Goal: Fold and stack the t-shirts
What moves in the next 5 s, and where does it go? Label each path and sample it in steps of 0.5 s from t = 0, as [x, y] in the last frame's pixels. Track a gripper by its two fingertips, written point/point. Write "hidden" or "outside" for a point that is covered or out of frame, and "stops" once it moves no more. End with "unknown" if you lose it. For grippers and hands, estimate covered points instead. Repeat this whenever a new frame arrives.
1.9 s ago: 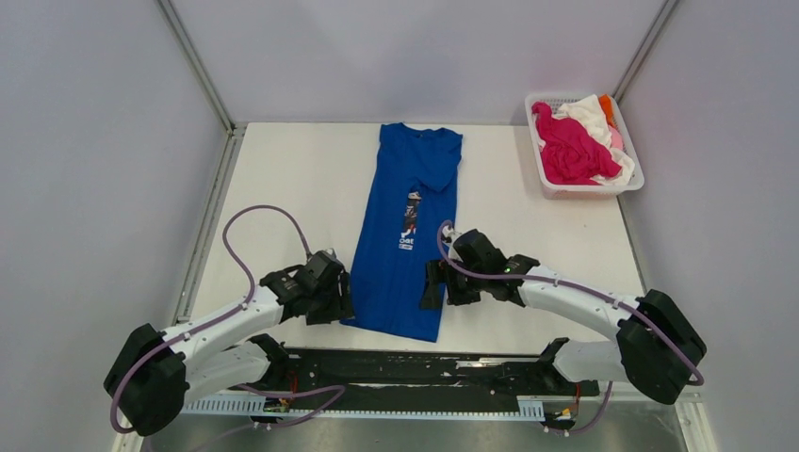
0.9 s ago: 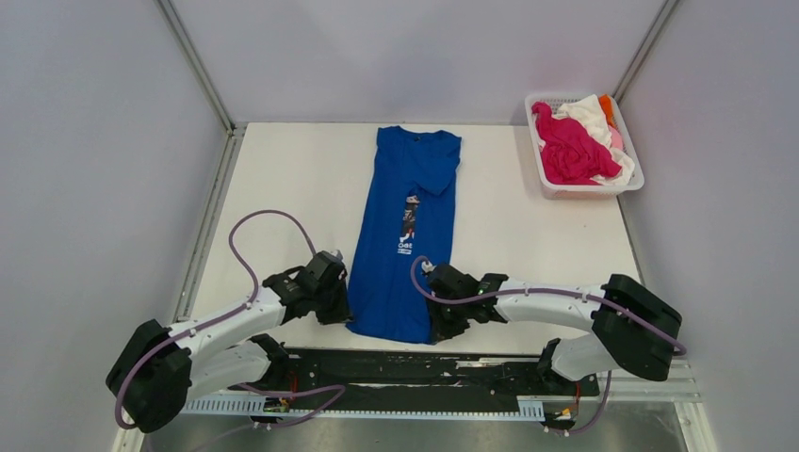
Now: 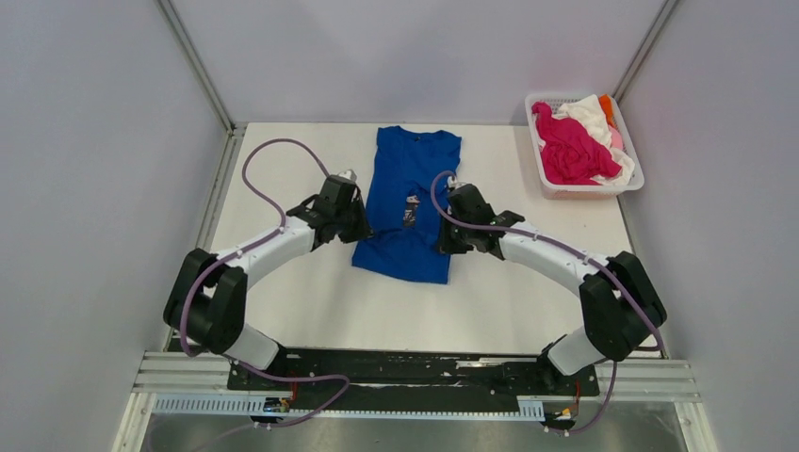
blue t-shirt: [409, 206] [409, 198] [409, 194] [409, 194] [409, 194] [409, 194] [407, 196] [399, 212] [391, 236] [393, 221] [390, 213]
robot's left gripper: [373, 233]/[373, 233] [375, 206]/[375, 206] [377, 197]/[380, 196] [357, 172]/[381, 159] [337, 237]/[364, 224] [344, 244]/[361, 236] [355, 236]/[358, 234] [350, 261]/[350, 261] [339, 278]/[339, 278] [342, 218]/[342, 218] [340, 184]/[340, 184]
robot's right gripper: [437, 248]/[438, 248] [445, 220]/[446, 220] [445, 208]/[450, 210] [449, 182]/[471, 191] [421, 242]/[445, 245] [421, 254]/[439, 256] [425, 255]/[440, 257] [435, 275]/[436, 275] [433, 289]/[434, 289] [441, 225]/[442, 225] [440, 190]/[441, 191]

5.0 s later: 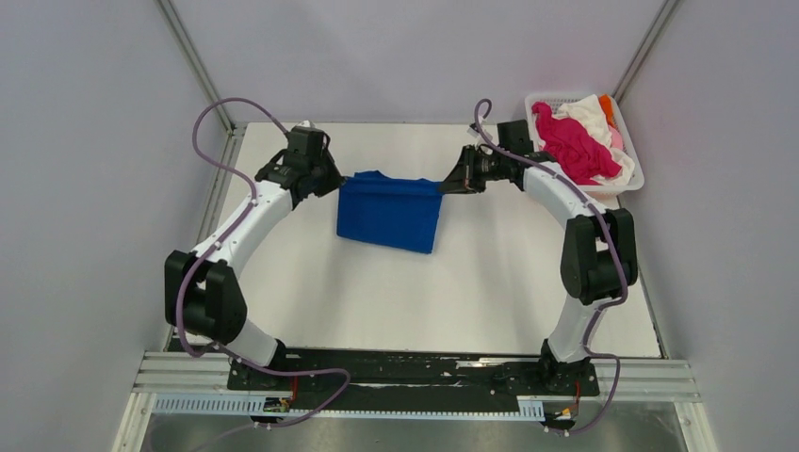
blue t-shirt: [390, 212] [392, 210] [392, 207] [392, 207] [392, 207] [394, 209] [395, 211] [396, 211] [357, 193] [309, 172] [273, 156]
robot's left gripper: [341, 181]/[341, 181] [352, 174]/[352, 174] [340, 158]/[366, 143] [368, 175]/[393, 163] [364, 173]/[389, 160] [350, 184]/[377, 172] [339, 209]/[363, 199] [357, 212]/[357, 212] [321, 180]/[321, 180] [264, 154]/[264, 154] [233, 145]/[240, 144]
robot's right gripper: [440, 189]/[441, 189] [443, 181]/[444, 182] [445, 160]/[465, 172] [413, 173]/[432, 182] [417, 172]/[434, 185] [427, 163]/[448, 172] [456, 209]/[485, 219] [466, 213]/[498, 221] [481, 214]/[515, 221] [489, 214]/[525, 221] [491, 217]/[527, 224]

